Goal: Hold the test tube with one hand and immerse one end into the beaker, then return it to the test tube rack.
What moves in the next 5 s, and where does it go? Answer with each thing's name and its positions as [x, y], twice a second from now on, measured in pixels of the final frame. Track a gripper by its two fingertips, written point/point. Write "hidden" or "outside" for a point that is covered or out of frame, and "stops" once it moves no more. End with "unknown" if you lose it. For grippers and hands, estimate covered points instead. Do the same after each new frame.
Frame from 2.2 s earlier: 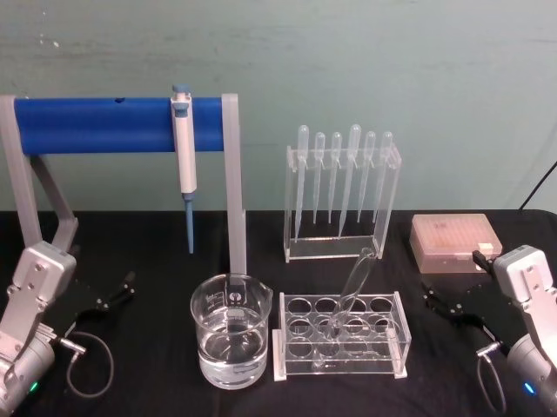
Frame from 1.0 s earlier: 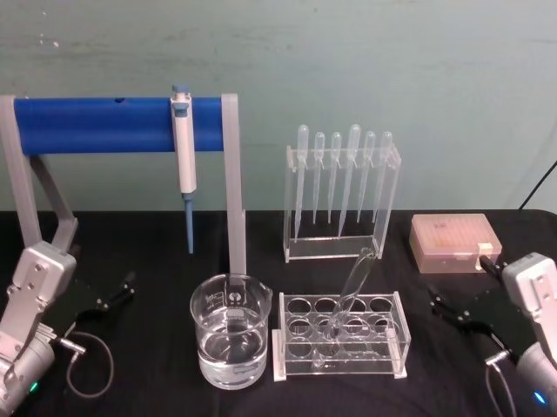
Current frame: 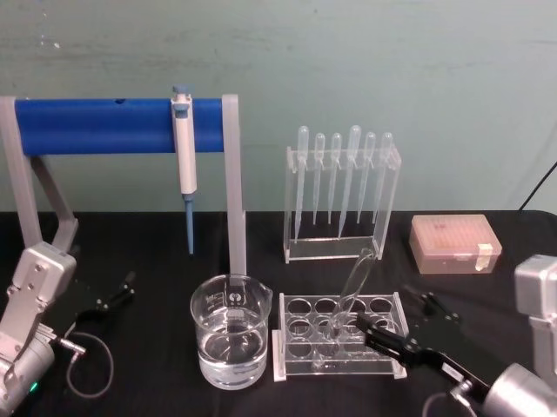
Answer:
clear glass test tube: [344, 307] [344, 307] [344, 307] [344, 304] [344, 301] [342, 293] [335, 269] [333, 257] [334, 255] stops
robot's right gripper: [361, 319]/[404, 293] [326, 287]/[367, 270] [324, 273]/[360, 262] [335, 266]/[353, 261] [341, 261]/[351, 258] [330, 256]/[341, 250] [315, 236]/[325, 229] [314, 217]/[324, 209] stops

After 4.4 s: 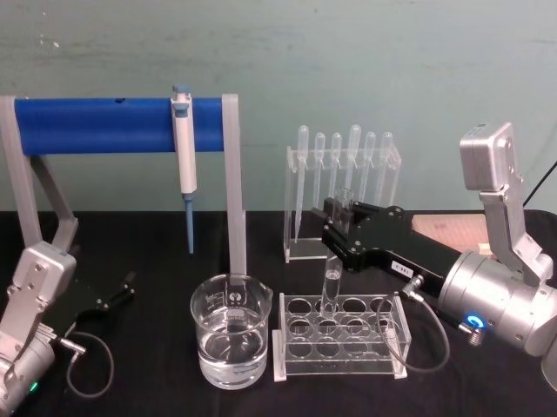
clear glass test tube: [336, 253] [335, 252] [334, 251] [290, 246] [246, 240] [231, 258] [230, 272] [229, 279] [228, 286] [228, 293] [229, 299]
robot's right gripper: [315, 217]/[325, 209] [315, 217]/[325, 209] [314, 214]/[324, 206] [258, 188]/[269, 179] [213, 198]/[223, 188] [201, 228]/[211, 218] [203, 241]/[213, 231] [204, 246]/[214, 237] [204, 254]/[214, 245] [204, 263]/[214, 253] [205, 271]/[215, 262]

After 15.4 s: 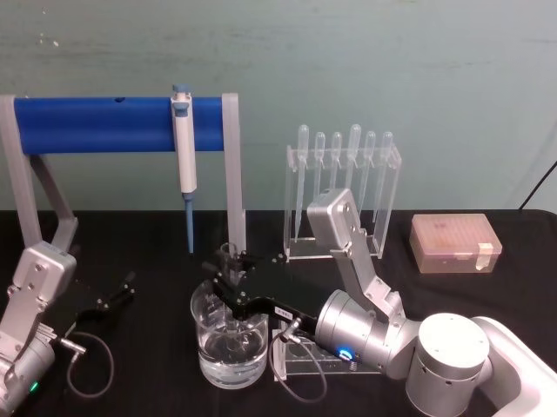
clear glass test tube: [231, 299] [231, 299] [231, 299] [231, 299] [231, 299] [229, 295] [225, 272] [224, 235] [281, 219] [359, 238] [352, 258]
robot's right gripper: [208, 269]/[217, 260] [208, 269]/[217, 260] [208, 269]/[217, 260] [208, 269]/[217, 260] [208, 269]/[217, 260] [207, 268]/[216, 259] [199, 243]/[209, 233] [198, 200]/[209, 189] [259, 180]/[270, 170] [338, 198]/[349, 189] [332, 228]/[343, 219]

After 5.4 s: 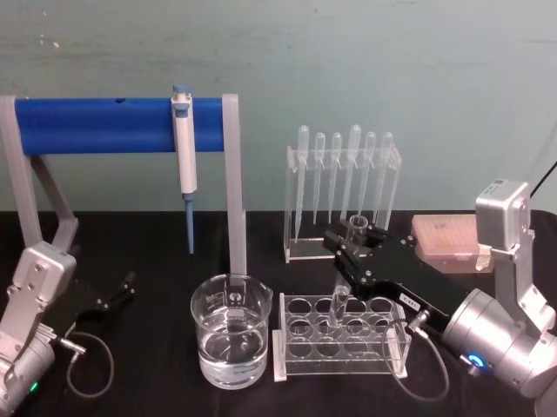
clear glass test tube: [346, 274] [343, 281] [337, 288] [335, 296] [334, 303] [335, 308] [332, 313] [332, 321] stops
robot's right gripper: [329, 238]/[339, 230] [325, 245]/[336, 237] [320, 255]/[330, 246] [317, 262]/[327, 253] [316, 269]/[326, 261] [317, 274]/[327, 266] [310, 273]/[338, 251] [336, 272]/[382, 238] [398, 254]/[448, 229] [428, 262]/[481, 245] [421, 274]/[473, 254]

